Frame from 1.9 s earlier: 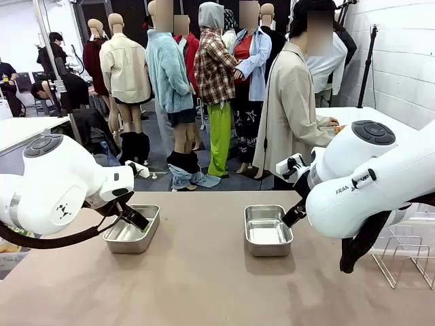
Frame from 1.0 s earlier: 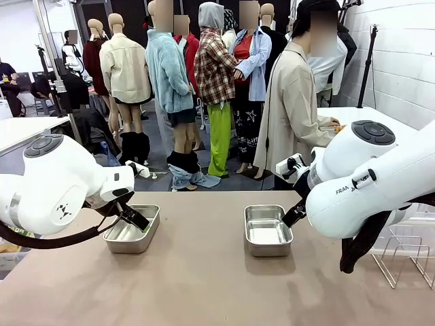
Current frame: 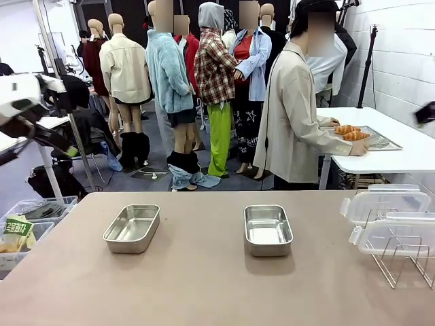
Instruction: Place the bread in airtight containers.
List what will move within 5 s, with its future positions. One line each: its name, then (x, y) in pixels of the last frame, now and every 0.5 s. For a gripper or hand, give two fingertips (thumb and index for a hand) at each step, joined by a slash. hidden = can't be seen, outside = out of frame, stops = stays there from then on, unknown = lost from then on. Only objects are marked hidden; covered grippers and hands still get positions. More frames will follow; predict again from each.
golden croissant: (355, 136) (354, 135) (343, 133) (328, 131) (305, 134) (274, 141) (248, 152) (239, 163) (226, 163) (218, 166) (220, 168)
golden croissant: (347, 130) (346, 129) (338, 127) (332, 126) (316, 130) (291, 137) (273, 149) (268, 162) (256, 162) (250, 164) (251, 166)
perforated metal tray: (360, 139) (357, 138) (346, 137) (333, 135) (310, 139) (279, 144) (256, 155) (243, 166) (230, 166) (223, 169) (225, 171)
metal tongs: (370, 143) (366, 143) (352, 141) (327, 139) (293, 141) (253, 144) (220, 153) (207, 160) (193, 161) (186, 164) (188, 166)
hand on the left: (368, 146)/(365, 152) (364, 145)/(360, 152) (348, 144)/(344, 150) (320, 142)/(315, 148) (284, 144)/(278, 149) (244, 147)/(237, 152) (209, 153)/(203, 156) (198, 160)/(193, 162) (183, 160)/(177, 163) (174, 163)/(167, 167) (175, 165)/(169, 168)
hand on the right: (338, 125)/(341, 123) (337, 124)/(339, 122) (331, 123)/(334, 121) (331, 121)/(335, 121) (321, 126)/(327, 127) (302, 135)/(308, 135) (291, 148)/(298, 150) (292, 162)/(298, 165) (281, 161)/(287, 164) (274, 162)/(280, 164) (275, 162)/(281, 165)
robot's left gripper: (71, 154)/(47, 144) (38, 154)/(10, 146) (43, 154)/(15, 146) stops
robot's right gripper: outside/(425, 126) outside outside stops

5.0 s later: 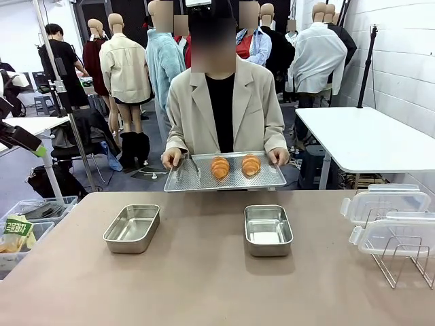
golden croissant: (220, 168) (229, 166) (239, 162) (241, 160) (239, 160) (238, 160) (237, 159) (237, 158) stops
golden croissant: (251, 166) (260, 165) (270, 161) (271, 160) (268, 159) (268, 159) (267, 159) (267, 157) stops
perforated metal tray: (225, 171) (234, 170) (245, 165) (247, 164) (244, 163) (243, 163) (243, 163) (243, 161) stops
metal tongs: (188, 166) (198, 163) (209, 159) (211, 158) (208, 157) (207, 157) (207, 156) stops
hand on the left: (175, 165)/(169, 168) (187, 163)/(181, 166) (198, 160)/(191, 163) (200, 159)/(193, 162) (197, 159)/(190, 162) (196, 159)/(189, 162) (196, 159)/(189, 162) (196, 158)/(189, 162) (196, 158)/(190, 161) (196, 156)/(189, 159) (196, 153)/(189, 156)
hand on the right: (275, 162)/(281, 165) (283, 164)/(290, 167) (292, 163)/(299, 165) (293, 162)/(301, 164) (287, 160)/(296, 163) (286, 160)/(295, 162) (286, 159)/(295, 162) (286, 156)/(295, 159) stops
robot's left gripper: (43, 154)/(15, 146) (55, 155)/(28, 145) (101, 169)/(75, 159) (98, 176)/(71, 167) (110, 187)/(83, 180) (123, 212)/(97, 209) (131, 221)/(108, 219) (134, 229)/(111, 227) (130, 230)/(112, 229) (125, 231)/(118, 231) (123, 231)/(122, 230)
robot's right gripper: outside outside (382, 126)/(351, 134) (350, 167)/(321, 175) (333, 184)/(306, 193) (301, 217)/(275, 224) (304, 228)/(278, 235) (302, 237)/(275, 242) (293, 239)/(279, 241) (286, 240)/(285, 240) (290, 239)/(289, 240)

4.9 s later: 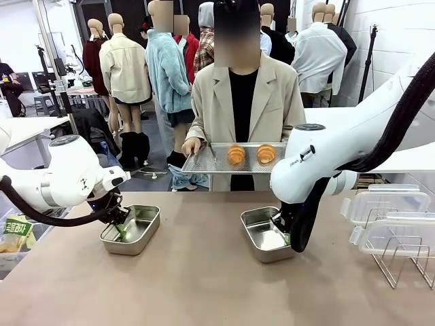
stainless steel container: (130, 230) (132, 229) (134, 228) (132, 200) (136, 193) stops
stainless steel container: (268, 234) (269, 233) (269, 232) (277, 204) (285, 189) stops
golden croissant: (236, 155) (234, 157) (233, 159) (232, 160) (232, 160) (232, 163) (238, 156) (250, 154) (270, 164) (278, 186) (278, 189)
golden croissant: (266, 154) (265, 156) (263, 157) (262, 158) (264, 159) (263, 160) (265, 160) (266, 160) (268, 160) (269, 161) (259, 162)
perforated metal tray: (241, 158) (240, 160) (239, 162) (237, 163) (239, 164) (239, 166) (240, 166) (242, 167) (245, 168) (245, 169) (235, 169)
metal tongs: (205, 153) (204, 154) (203, 155) (202, 157) (209, 152) (224, 149) (227, 146) (237, 144) (255, 147) (249, 145) (224, 151)
hand on the left: (195, 153)/(188, 156) (201, 151)/(190, 154) (207, 149)/(193, 153) (210, 155)/(192, 156) (215, 143)/(198, 149) (225, 140)/(214, 149) (225, 135)/(218, 143) (234, 133)/(228, 140) (253, 137)/(247, 143) (247, 138)/(240, 147) (221, 143)/(214, 154)
hand on the right: (286, 153)/(294, 156) (285, 154)/(293, 157) (284, 155)/(292, 159) (283, 156)/(291, 159) (288, 156)/(292, 162) (288, 158)/(293, 162) (290, 158)/(294, 162) (292, 158)/(296, 162) (294, 158)/(298, 163) (294, 158)/(297, 163) (284, 158)/(287, 163)
robot's left gripper: (123, 230)/(122, 230) (123, 230)/(122, 230) (124, 230)/(123, 230) (124, 203)/(123, 203) (126, 193)/(125, 193) stops
robot's right gripper: (288, 240)/(287, 240) (289, 239)/(288, 240) (289, 240)/(288, 240) (297, 217)/(296, 217) (305, 200)/(304, 200) stops

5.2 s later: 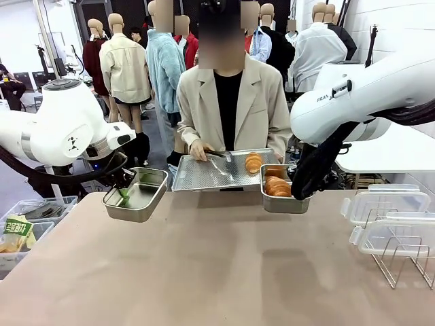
stainless steel container: (285, 189) (285, 189) (285, 189) (285, 192) (280, 210) (277, 222) (277, 230) stops
golden croissant: (278, 189) (278, 189) (278, 189) (277, 192) (273, 210) (271, 222) (270, 232) stops
golden croissant: (254, 163) (247, 164) (249, 164) (258, 161) (262, 160) (264, 160) stops
perforated metal tray: (229, 170) (224, 171) (225, 171) (233, 168) (238, 166) stops
metal tongs: (215, 160) (211, 163) (212, 162) (224, 158) (229, 159) (230, 159) (230, 158) (232, 156) (247, 149) stops
hand on the left: (213, 150)/(205, 160) (207, 153)/(200, 164) (209, 152)/(201, 163) (220, 149)/(212, 160) (224, 149)/(216, 160) (227, 148)/(218, 159) (227, 148)/(219, 159) (228, 145)/(220, 156) (243, 140)/(239, 153) (245, 140)/(241, 153) (243, 141)/(242, 152)
hand on the right: (278, 158)/(281, 164) (273, 160)/(275, 164) (274, 159)/(278, 164) (282, 157)/(286, 162) (286, 156)/(290, 162) stops
robot's right gripper: (305, 200)/(304, 200) (305, 200)/(304, 200) (305, 200)/(304, 200) (305, 201)/(304, 200) (300, 218)/(299, 218) (295, 240)/(294, 240) (304, 234)/(288, 232) (320, 200)/(288, 197) (332, 172)/(297, 169) stops

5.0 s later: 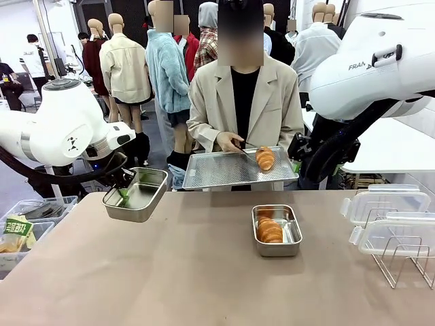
golden croissant: (265, 158) (249, 141) (194, 133) (148, 163) (147, 180) (144, 186) (142, 193) (140, 196) (140, 196) (140, 196) (139, 202)
perforated metal tray: (241, 168) (241, 168) (241, 167) (243, 168) (243, 168) (241, 169) (239, 169) (233, 169) (227, 170) stops
metal tongs: (249, 148) (234, 141) (186, 137) (154, 153) (142, 161) (156, 151) (169, 141) (191, 143) (209, 157) (207, 158) (216, 158)
hand on the left: (243, 141)/(242, 152) (230, 134)/(233, 147) (186, 128)/(182, 141) (164, 147)/(148, 149) (161, 151)/(143, 156) (166, 142)/(151, 149) (171, 133)/(159, 141) (185, 137)/(178, 146) (200, 153)/(195, 162) (198, 153)/(193, 163) (205, 152)/(200, 162)
hand on the right: (289, 156)/(292, 162) (289, 156)/(292, 162) (289, 156)/(292, 162) (290, 156)/(293, 161) (290, 156)/(293, 161) (288, 156)/(291, 161) (286, 157)/(289, 162) (282, 158)/(284, 163) (277, 161)/(279, 165) stops

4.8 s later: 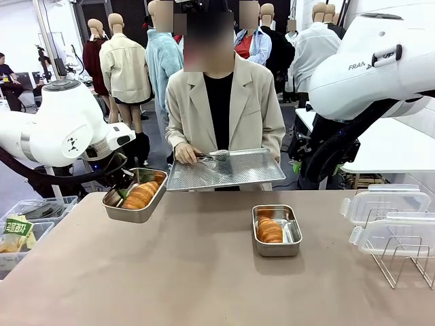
stainless steel container: (135, 195) (132, 209) (129, 223) (128, 228) stops
golden croissant: (140, 196) (137, 210) (134, 223) (134, 228) stops
perforated metal tray: (226, 170) (230, 168) (234, 166) (236, 165) (234, 165) (230, 171) (239, 170) (266, 162) (298, 150) (331, 138) (350, 130)
metal tongs: (211, 158) (223, 157) (232, 156) (231, 157) (231, 158) (226, 163) (231, 163) (243, 159) hidden hidden hidden
hand on the left: (200, 153)/(195, 162) (212, 152)/(208, 161) (216, 149)/(211, 158) (198, 152)/(192, 157) (186, 159)/(181, 161) (182, 164)/(176, 165) (192, 167)/(184, 170) (207, 166)/(200, 170) outside outside outside
hand on the right: (276, 160)/(278, 164) (280, 158)/(283, 163) (285, 158)/(287, 162) (286, 157)/(288, 162) (284, 159)/(288, 164) (276, 166)/(283, 169) (278, 162)/(285, 163) (286, 156)/(293, 156) outside outside outside
robot's left gripper: (125, 195)/(124, 195) (120, 209)/(120, 209) (119, 226)/(118, 226) (120, 228)/(112, 228) (121, 208)/(102, 207) (91, 182)/(68, 182) (80, 178)/(57, 180) stops

